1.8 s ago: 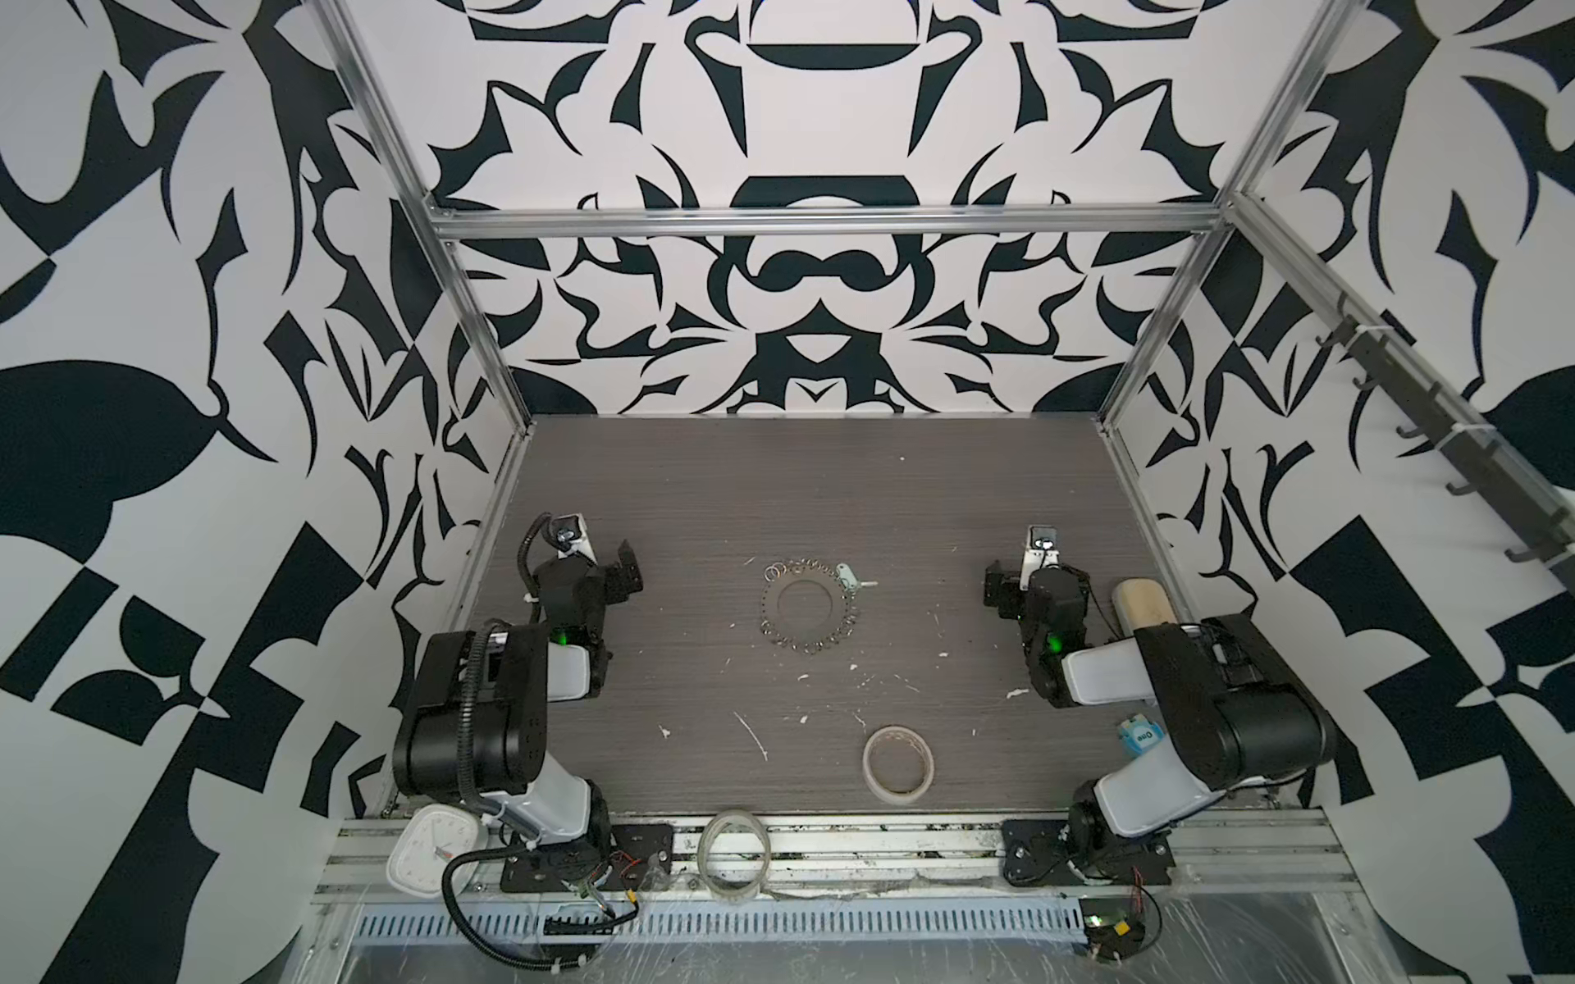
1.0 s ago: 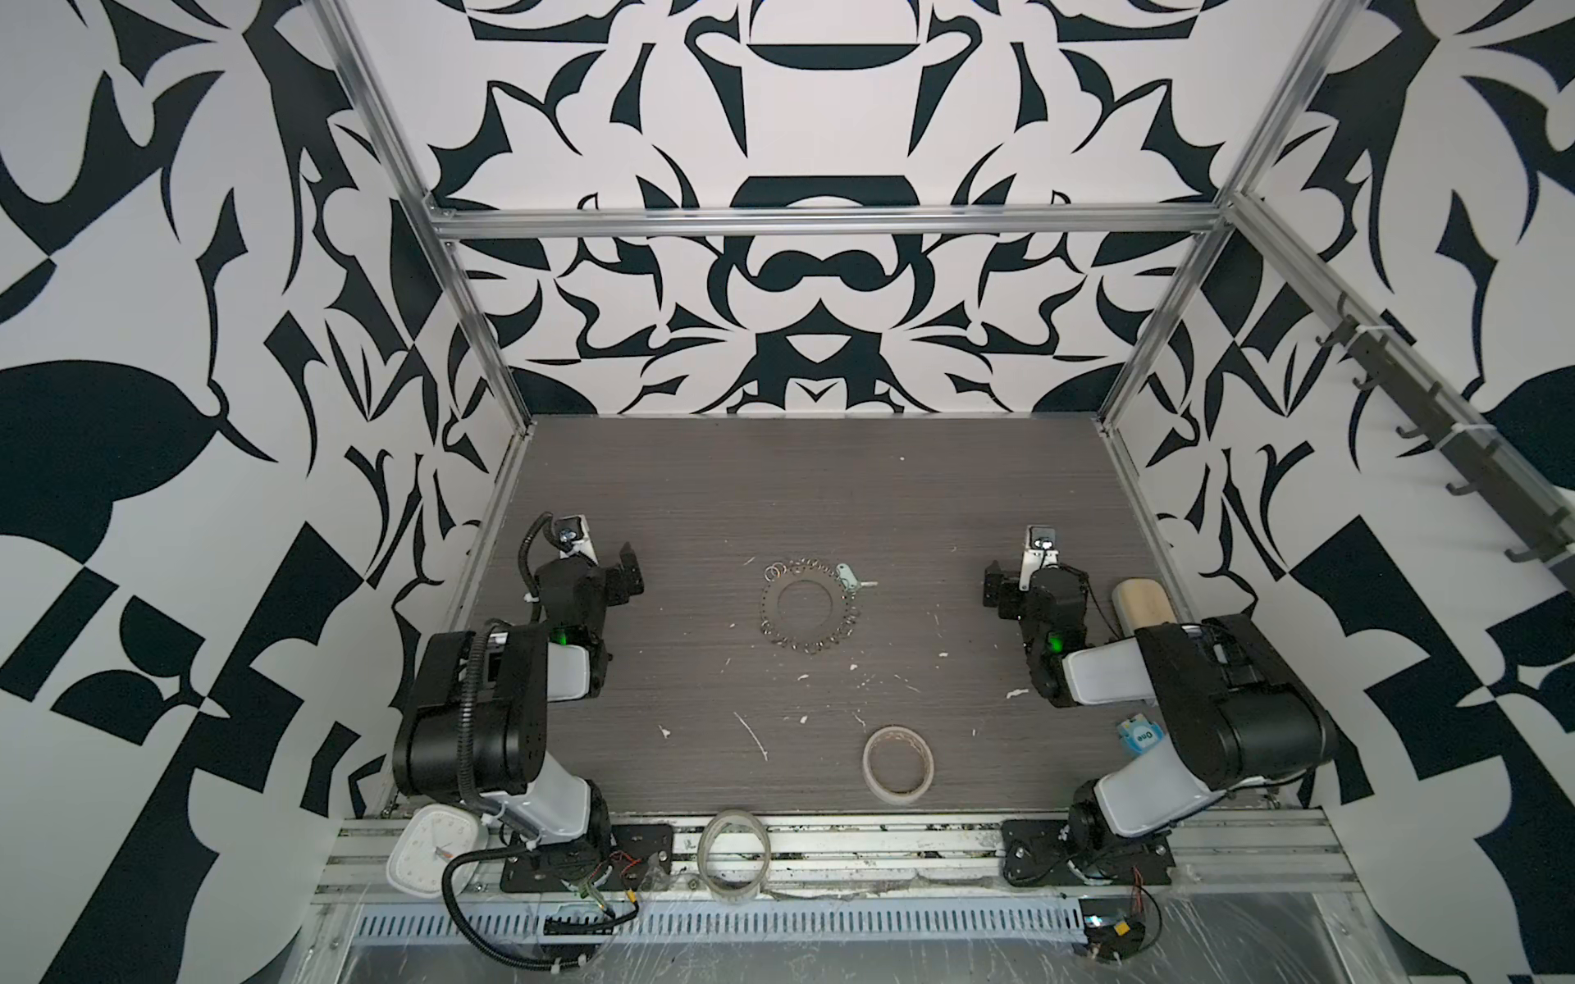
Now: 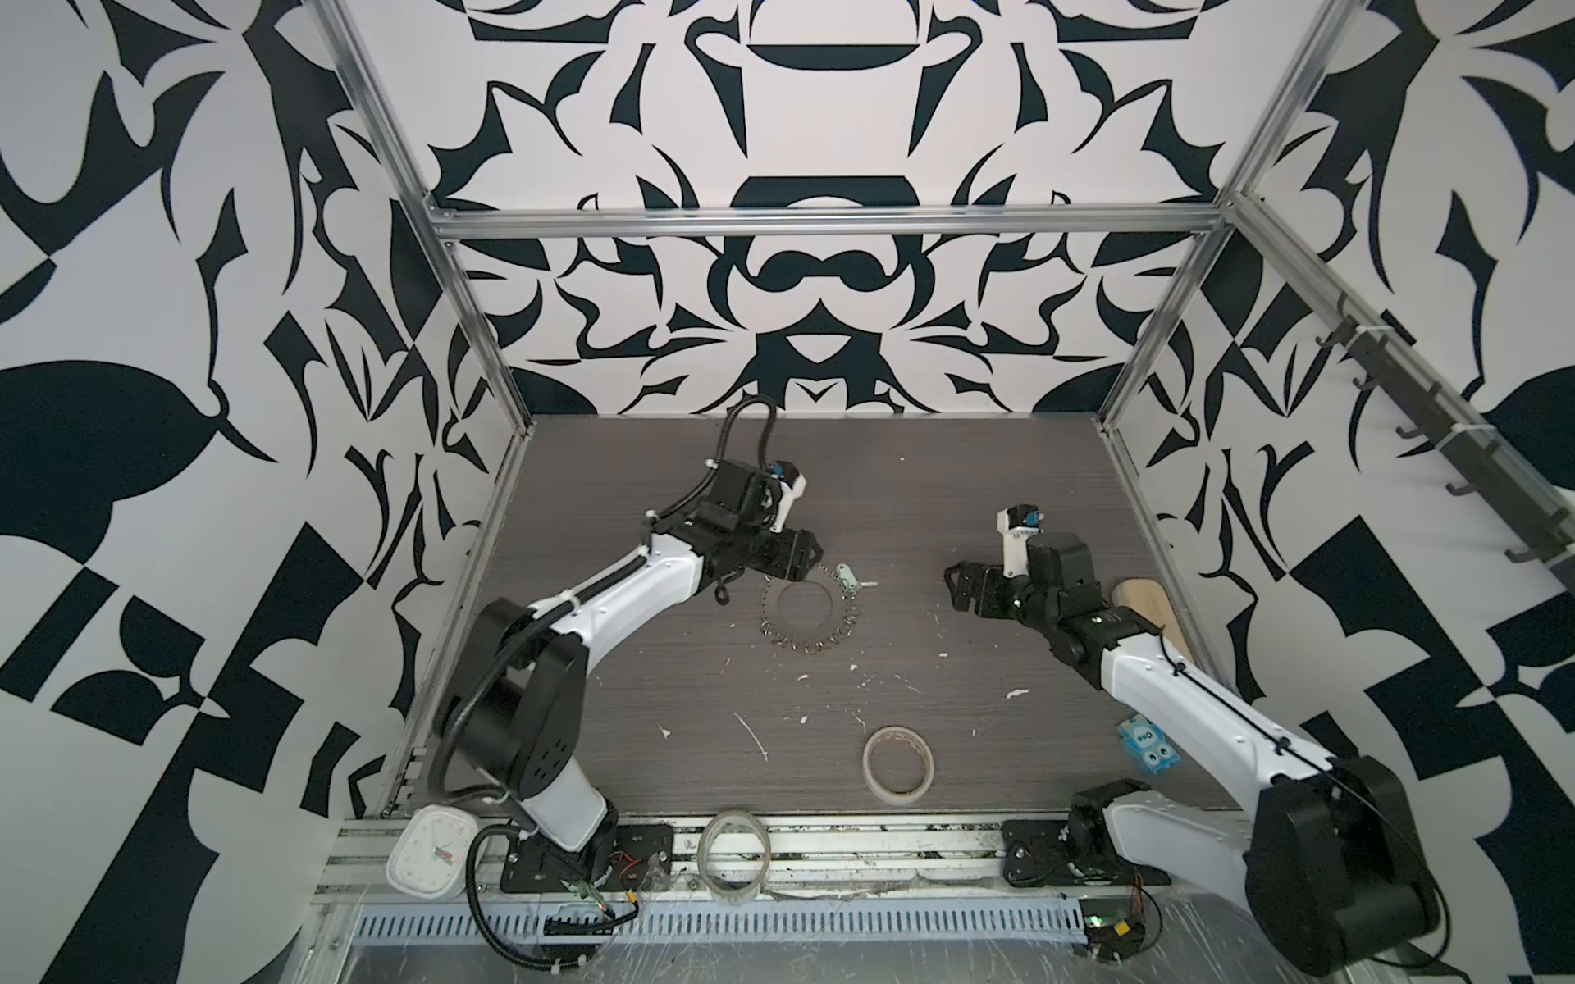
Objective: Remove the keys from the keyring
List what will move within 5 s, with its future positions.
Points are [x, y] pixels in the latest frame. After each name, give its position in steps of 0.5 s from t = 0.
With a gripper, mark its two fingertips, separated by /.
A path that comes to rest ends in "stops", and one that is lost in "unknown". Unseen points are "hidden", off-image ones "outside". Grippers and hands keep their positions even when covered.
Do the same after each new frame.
large flat metal ring with small keyrings: [807, 605] [807, 605] [807, 605] [807, 605] [809, 607] [828, 602] [883, 586] [855, 600] [845, 601] [841, 601] [824, 595]
left gripper: [815, 546]/[805, 563] [851, 575]/[836, 586] [853, 581]/[836, 592] [853, 583]/[836, 595] [855, 587]/[842, 597] [856, 581]/[849, 587] [860, 555]/[858, 559] [841, 560]/[840, 565] stops
right gripper: [950, 568]/[950, 588] [933, 566]/[936, 584] [932, 566]/[935, 583] [935, 564]/[935, 583] [937, 563]/[937, 583] [932, 566]/[936, 587] [918, 572]/[925, 596] [908, 555]/[899, 602] [883, 561]/[875, 598] [861, 568]/[855, 595] [844, 568]/[834, 593]

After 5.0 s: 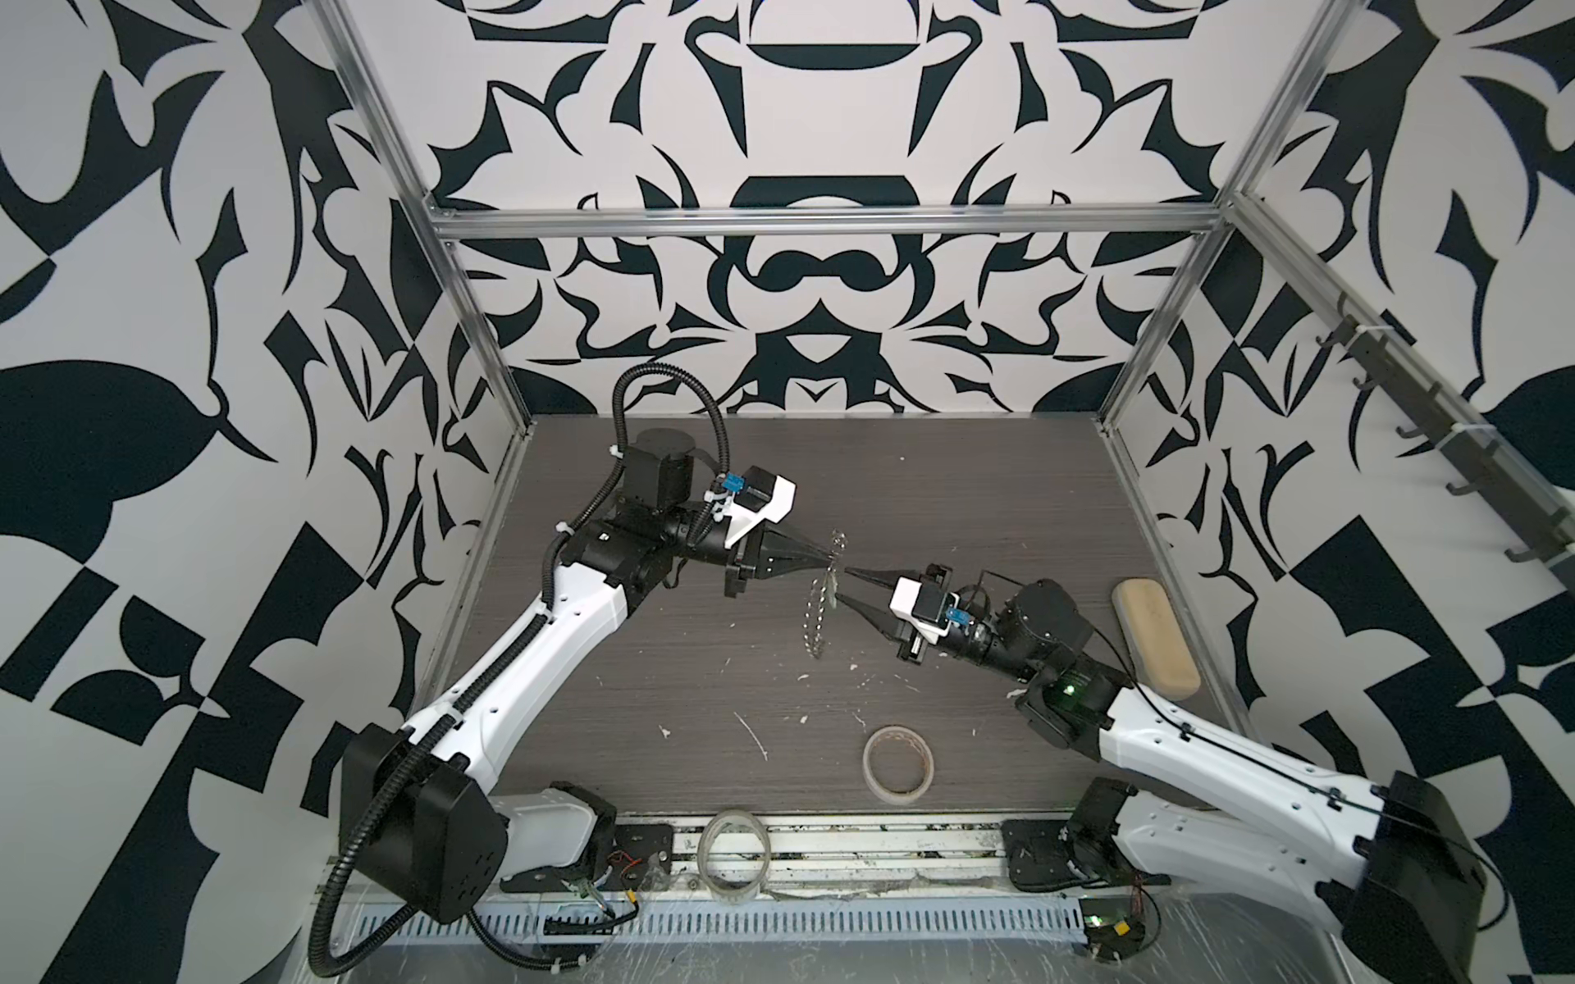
key with mint green cap: [832, 585] [829, 578] [829, 568] [831, 568] [834, 562] [840, 561] [850, 552] [860, 545] [865, 545] stops
left gripper: [832, 558]/[832, 563] [829, 551]/[829, 556] [829, 551]/[829, 556] [831, 549]/[831, 554] [832, 543]/[832, 548] [840, 545]/[840, 550] [840, 542]/[840, 547] [839, 539]/[839, 544] [842, 539]/[842, 544] [847, 534]/[847, 539] [851, 526]/[851, 531]
right gripper: [844, 568]/[834, 593] [832, 561]/[822, 581] [829, 549]/[824, 566] [831, 551]/[829, 562] [832, 553]/[829, 561] [840, 557]/[837, 563] [840, 554]/[836, 559] [839, 550]/[834, 555] stops

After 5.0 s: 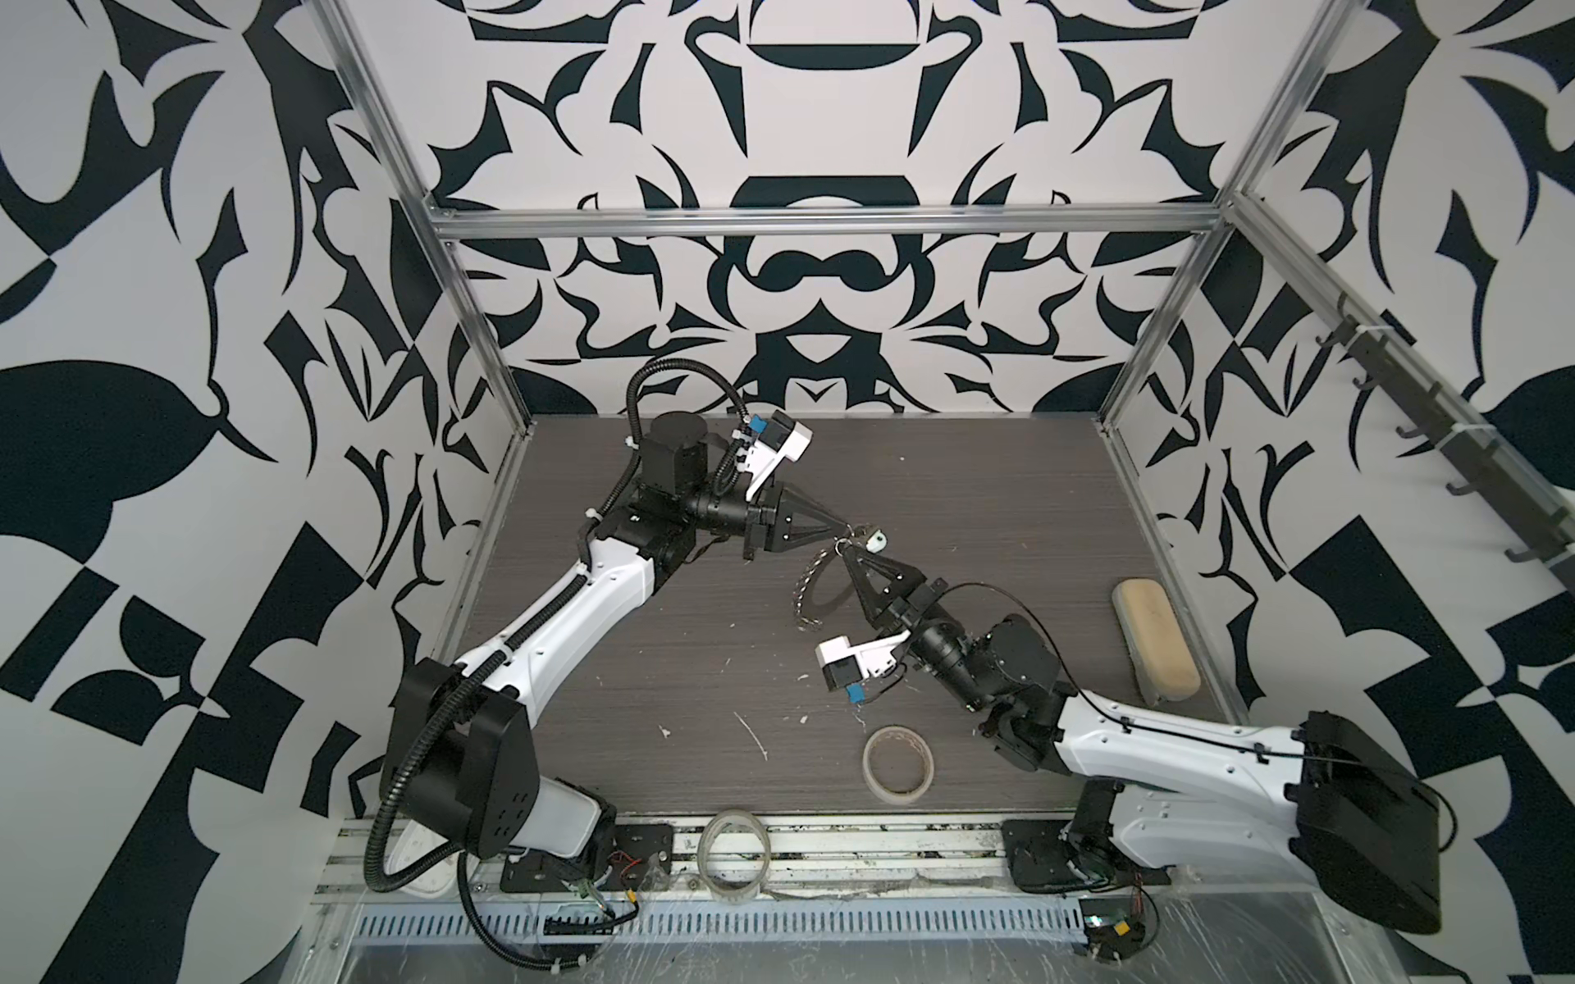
large flat metal ring with small keyrings: [837, 576] [829, 558] [833, 550] [841, 540] [840, 535] [830, 533] [825, 525] [832, 534] stops
key with mint green cap: [874, 541] [871, 526] [867, 516] [854, 513] [843, 512] [840, 510] [844, 503] stops
left gripper: [851, 526]/[851, 531] [849, 509]/[849, 514] [845, 495]/[845, 500] [843, 485]/[843, 490] [842, 480]/[842, 485] [842, 478]/[842, 483] [842, 479]/[842, 484] [842, 480]/[842, 485] [844, 482]/[844, 487] [846, 486]/[846, 491] [836, 493]/[836, 498]
right gripper: [847, 541]/[839, 546] [844, 529]/[837, 531] [846, 519]/[839, 521] [868, 503]/[852, 513] [881, 486]/[859, 507] [861, 490]/[842, 516] [849, 491]/[830, 512] [847, 485]/[839, 495] [845, 494]/[840, 500] [842, 504]/[837, 509] [833, 509]/[826, 513]

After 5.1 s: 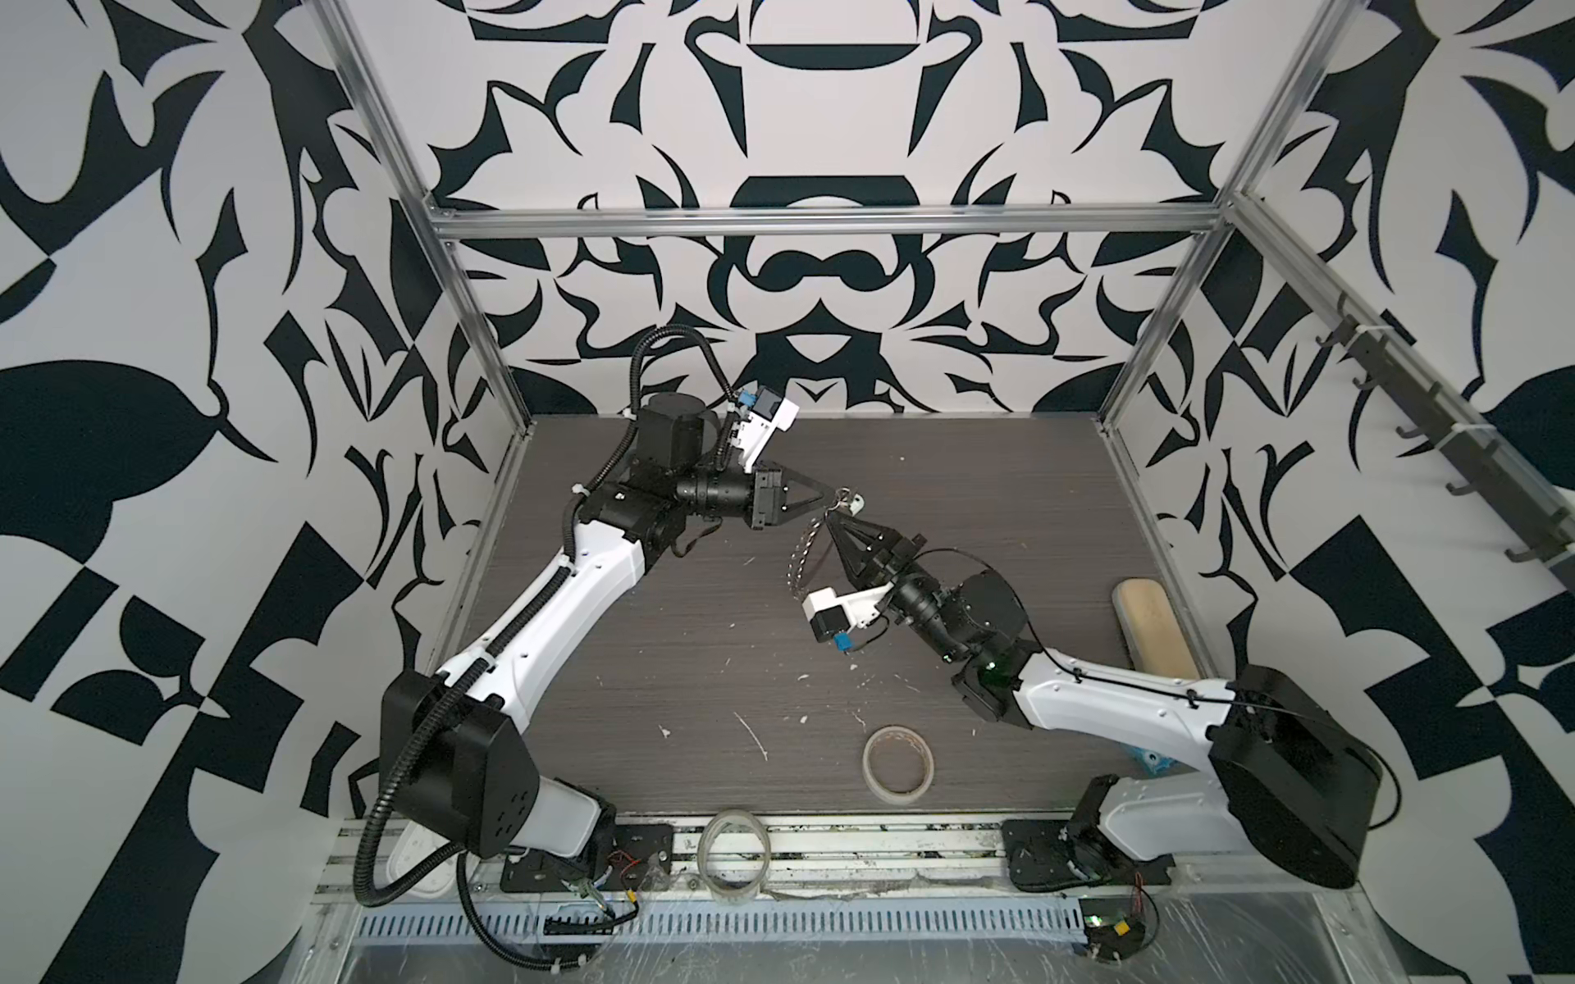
large flat metal ring with small keyrings: [822, 541] [827, 539] [825, 520] [820, 505] [829, 502] [825, 502] [826, 502] [818, 500] [829, 504] [827, 504] [815, 504]
key with mint green cap: [851, 502] [859, 497] [863, 481] [832, 480] stops
left gripper: [834, 494]/[834, 499] [839, 487]/[839, 492] [835, 469]/[835, 474] [827, 449]/[827, 454] stops
right gripper: [832, 509]/[824, 514] [837, 504]/[829, 509] [839, 486]/[832, 491] [844, 489]/[825, 506] [881, 460]/[859, 482] [863, 465]/[846, 485] [845, 470]/[832, 490] [837, 458]/[825, 480] [853, 442]/[838, 454] [847, 450]/[832, 464] [840, 454]/[828, 473]

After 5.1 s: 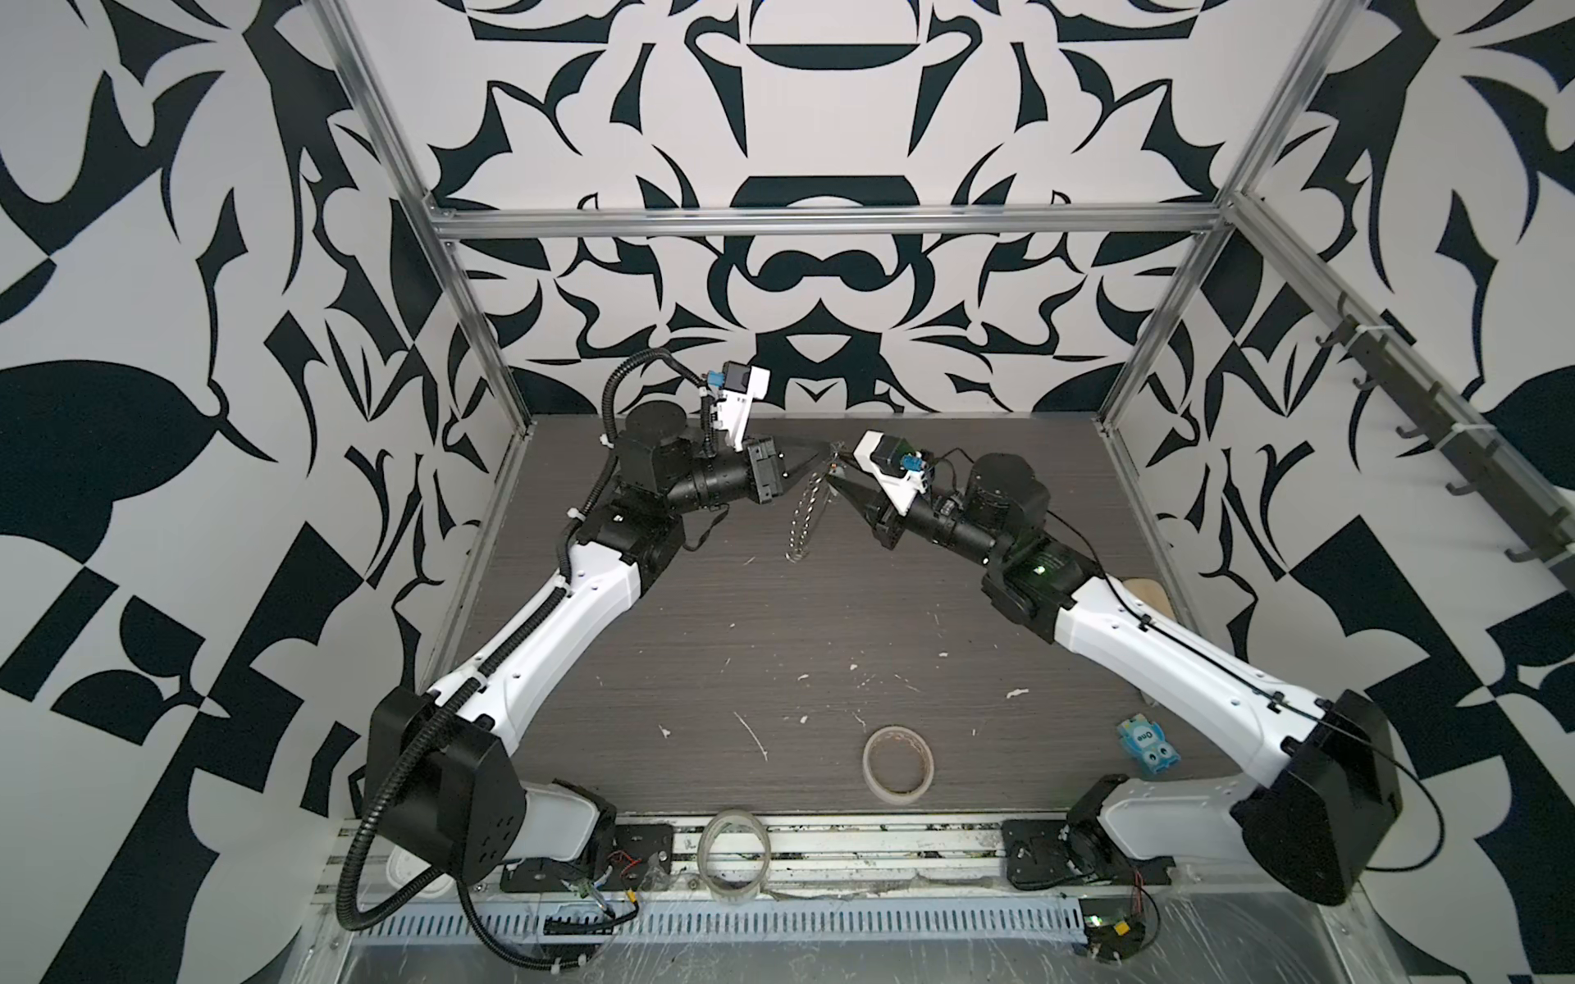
large flat metal ring with small keyrings: [812, 504] [817, 504] [819, 504] [830, 519] [828, 520] [823, 527] [822, 540] [821, 551] [815, 561] stops
key with mint green cap: [832, 485] [834, 485] [834, 480] [834, 490] [832, 494] [832, 500] [830, 514] [830, 528] [832, 539] [824, 546] [822, 549]
left gripper: [829, 450]/[829, 455] [829, 450]/[829, 455] [827, 450]/[827, 455] [823, 462]/[823, 467] [820, 469]/[820, 474] [818, 480]/[818, 485] [816, 495]/[816, 499] [815, 508]/[815, 513] [815, 517]/[815, 522] stops
right gripper: [839, 455]/[827, 475] [837, 458]/[827, 472] [834, 460]/[827, 470] [834, 468]/[829, 476] [830, 474]/[825, 481] [827, 481]/[824, 488] [824, 495]/[821, 502] [821, 508]/[819, 515] [819, 514]/[819, 524] [827, 504]/[822, 534] [859, 507]/[851, 551]

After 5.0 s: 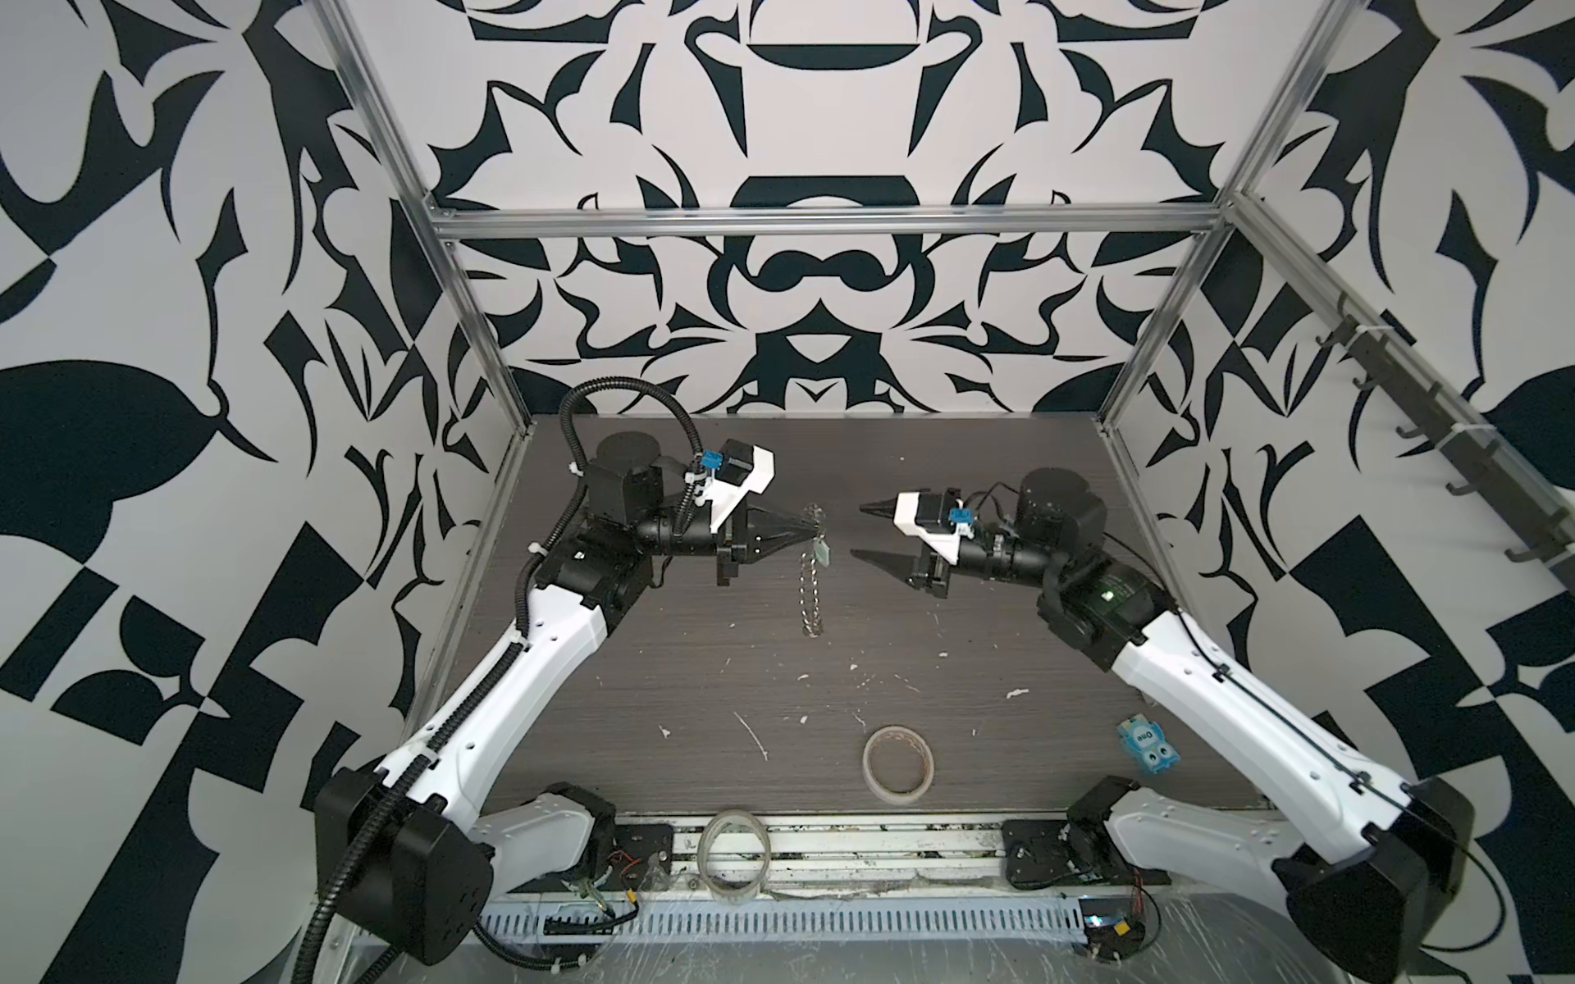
right gripper: [859, 507]/[851, 551] [846, 502]/[835, 547] [829, 508]/[821, 548] [827, 513]/[818, 545] [823, 518]/[817, 538] [818, 519]/[815, 534] [812, 519]/[810, 534] [826, 494]/[819, 536] [833, 502]/[826, 547] [823, 519]/[816, 564] [816, 521]/[809, 552]

